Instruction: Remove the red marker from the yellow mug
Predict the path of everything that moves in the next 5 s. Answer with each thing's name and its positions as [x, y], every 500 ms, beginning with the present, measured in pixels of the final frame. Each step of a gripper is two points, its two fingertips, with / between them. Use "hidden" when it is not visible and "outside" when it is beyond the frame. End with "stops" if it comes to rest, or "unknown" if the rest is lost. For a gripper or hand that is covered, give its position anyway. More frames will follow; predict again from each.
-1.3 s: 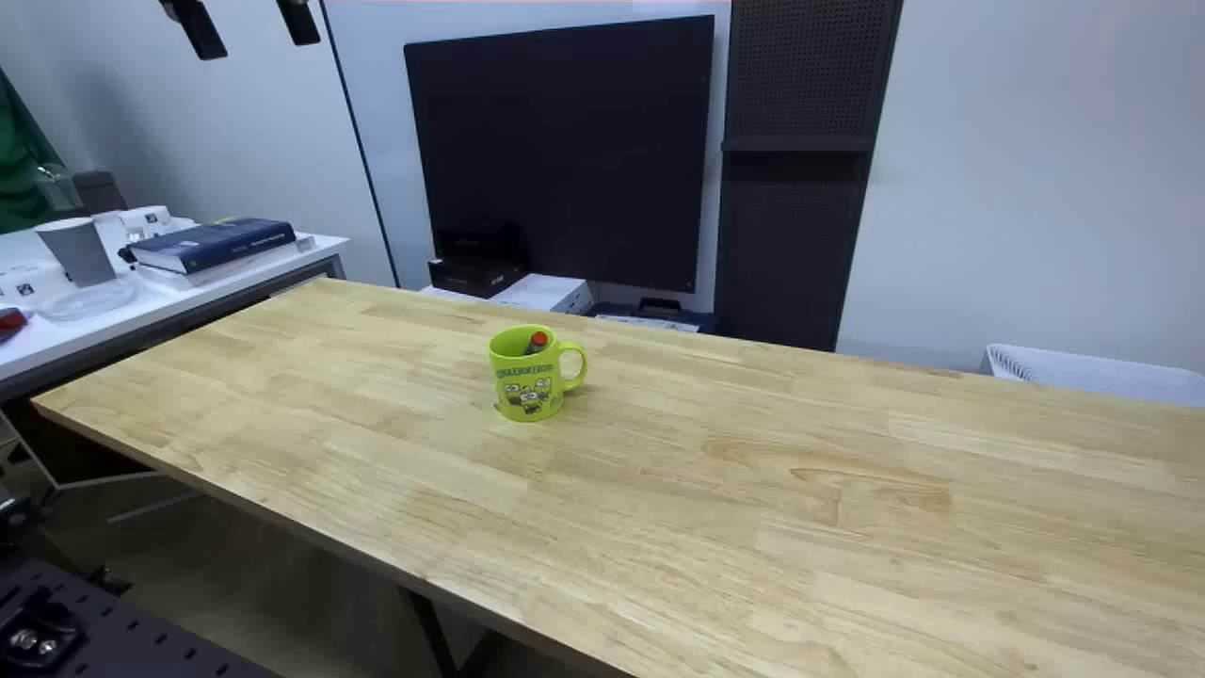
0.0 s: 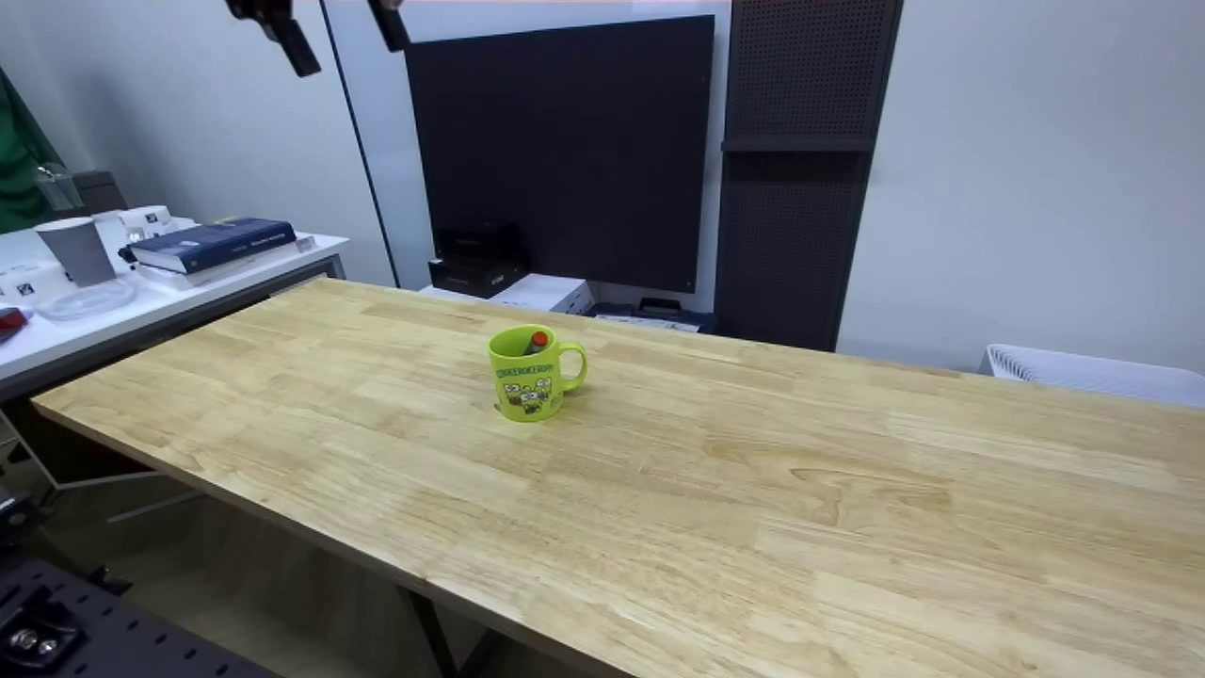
red-capped marker: [527, 369] [527, 369] [527, 369] [527, 369] [527, 369] [527, 369] [527, 369] [527, 369] [528, 368] [530, 328] [555, 235]
gripper: [398, 45]/[315, 68] [547, 169]/[462, 183] [553, 201]/[469, 211] [543, 267]/[457, 276] [562, 317]/[483, 326] [572, 319]/[500, 329] [571, 329]/[499, 339] [555, 347]/[515, 352] [547, 345]/[526, 349] [535, 304]/[518, 308] [538, 204]/[521, 211]

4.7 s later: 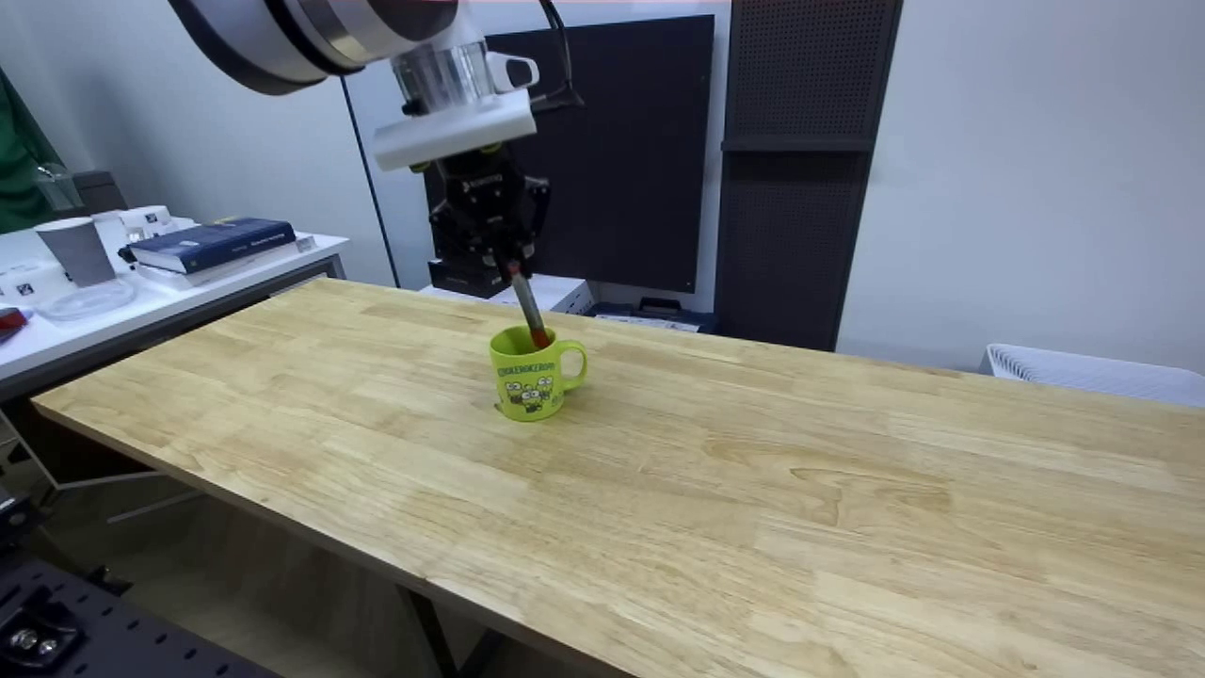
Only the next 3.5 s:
red-capped marker: [529, 307] [568, 199] [620, 229] [615, 319] [592, 339] [573, 351] [568, 386] [567, 444]
gripper: [528, 275]/[511, 280] [556, 160]/[540, 171] [613, 189]/[596, 203] [597, 309]/[579, 317] [580, 331]/[562, 337] [572, 338]/[554, 341] [582, 356]/[562, 358] [589, 403]/[529, 407]

